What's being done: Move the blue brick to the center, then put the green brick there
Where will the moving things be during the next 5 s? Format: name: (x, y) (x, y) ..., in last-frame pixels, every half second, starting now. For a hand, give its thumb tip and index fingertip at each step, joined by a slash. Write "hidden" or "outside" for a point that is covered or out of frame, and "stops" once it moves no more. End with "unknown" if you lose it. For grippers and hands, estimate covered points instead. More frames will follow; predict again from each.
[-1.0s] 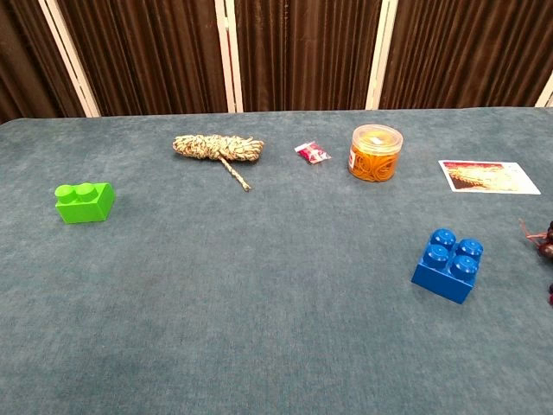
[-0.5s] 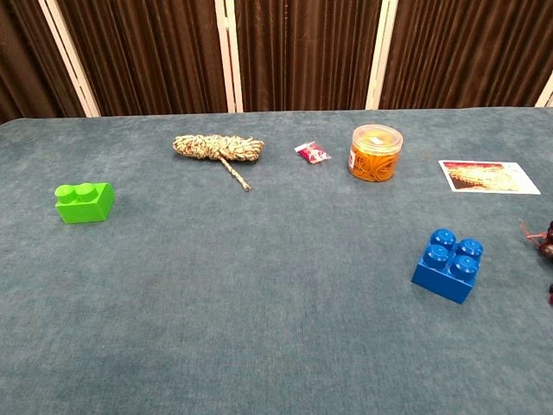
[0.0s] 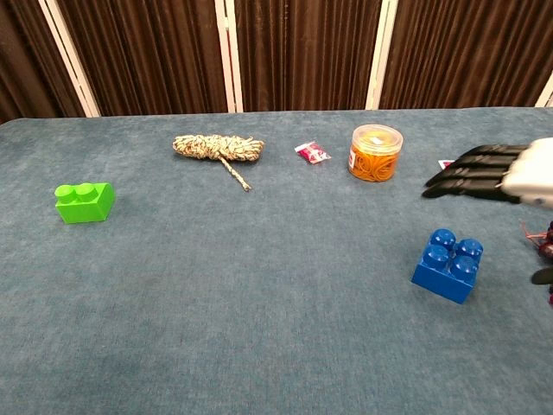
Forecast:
blue brick: (448, 266) (449, 268) (433, 262) (315, 225) (233, 232) (214, 233) (219, 233) stops
green brick: (85, 202) (85, 202) (85, 202) (85, 202) (85, 202) (85, 202) (85, 202) (85, 202) (85, 202) (87, 202) (117, 172)
left robot hand: outside outside outside outside outside outside outside (42, 198)/(82, 118) (59, 215)/(100, 144) (82, 221)/(105, 176) (114, 194)/(136, 149)
right robot hand: (533, 279)/(423, 195) (496, 286)/(396, 238) (460, 275)/(401, 253) (342, 232)/(283, 221) (265, 236)/(196, 228) (299, 209)/(209, 185) (416, 144)/(318, 87) outside outside outside outside

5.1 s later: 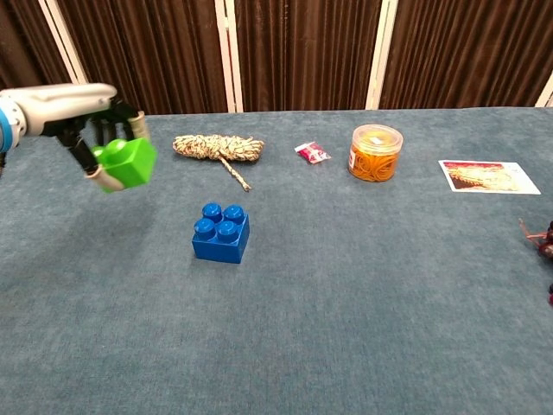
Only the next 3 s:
green brick: (124, 164) (190, 185) (210, 206) (217, 216) stops
left robot hand: (121, 187)/(144, 141) (181, 209)/(214, 164) (199, 229)/(232, 187) (207, 239)/(240, 197) (209, 245)/(247, 203) (183, 201)/(238, 129) outside

